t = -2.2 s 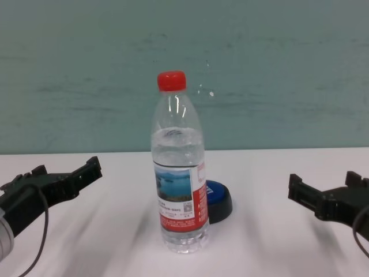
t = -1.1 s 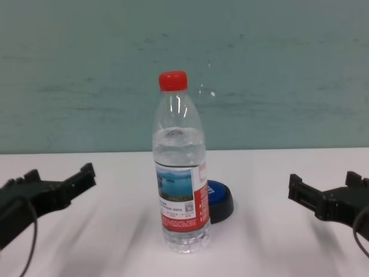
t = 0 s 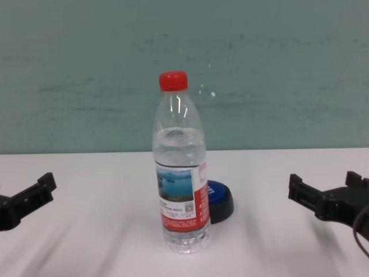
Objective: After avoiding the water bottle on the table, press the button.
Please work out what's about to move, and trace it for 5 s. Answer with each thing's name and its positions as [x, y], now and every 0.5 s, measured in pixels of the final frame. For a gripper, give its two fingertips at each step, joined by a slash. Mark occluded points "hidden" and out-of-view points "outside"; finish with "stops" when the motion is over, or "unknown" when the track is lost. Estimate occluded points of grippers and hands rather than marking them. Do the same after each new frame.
left gripper: [51, 179]/[0, 189] [33, 193]/[0, 199] [9, 210]/[0, 211] [14, 205]/[0, 199] [45, 209]/[14, 199] [76, 212]/[28, 200] [101, 215]/[50, 200] [122, 216]/[72, 200] [130, 212]/[80, 197] [134, 212]/[84, 197] [127, 214]/[76, 199]

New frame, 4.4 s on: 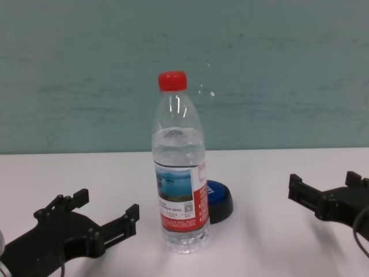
left gripper: [135, 212]/[85, 196] [128, 214]/[78, 198] [91, 207]/[39, 191] [59, 206]/[11, 188] [36, 194]/[2, 176] [38, 179]/[9, 164] [58, 167]/[24, 153] [78, 154]/[40, 142] [98, 151]/[59, 140] [118, 150]/[79, 139] [136, 150]/[97, 140]

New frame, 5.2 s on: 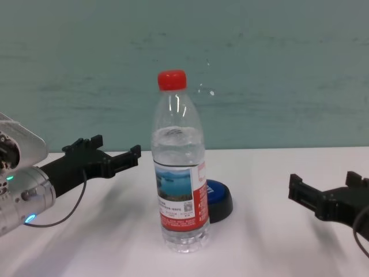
left gripper: [138, 151]/[100, 141] [153, 159]/[113, 149] [161, 168]/[120, 156] [145, 164]/[104, 153] [129, 160]/[89, 151] [110, 160]/[63, 152] [117, 179]/[66, 167] [115, 201]/[60, 188] [112, 223]/[54, 209] [111, 232]/[51, 217] [105, 228]/[46, 213]

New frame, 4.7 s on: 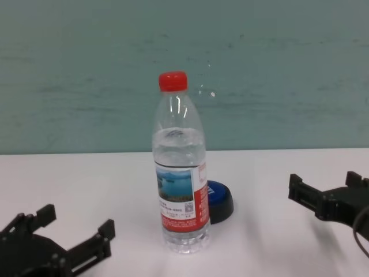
left gripper: [111, 229]/[52, 212] [101, 228]/[42, 214] [95, 228]/[37, 215] stops
right gripper: [292, 181]/[349, 178] [292, 181]/[349, 178] [292, 181]/[349, 178] [292, 181]/[349, 178] [295, 179]/[350, 175] [302, 174]/[354, 166] [307, 168]/[354, 157] [306, 157]/[345, 148] [298, 145]/[330, 137] [278, 151]/[308, 141] [268, 165]/[295, 152]

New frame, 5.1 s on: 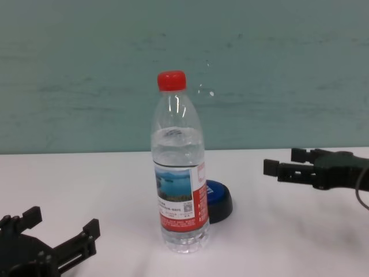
right gripper: [266, 167]/[293, 155] [270, 166]/[297, 152] [275, 164]/[301, 150] [273, 160]/[296, 145] [264, 155]/[285, 139] [253, 151]/[272, 135] [237, 153]/[256, 137] [220, 155]/[239, 138] [213, 159]/[232, 143] [209, 166]/[228, 150] [209, 174]/[229, 157]

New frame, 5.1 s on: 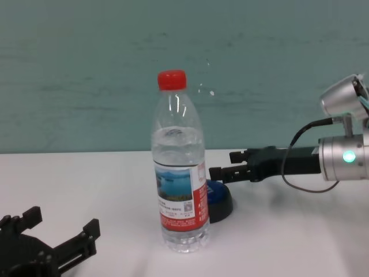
right gripper: [211, 174]/[231, 158] [213, 179]/[234, 163] [214, 179]/[235, 163] [215, 180]/[236, 164] [216, 186]/[236, 170] [215, 179]/[236, 163] [219, 161]/[241, 144] [223, 151]/[248, 133] [234, 136]/[264, 118] [244, 136]/[277, 116] [254, 149]/[291, 131]

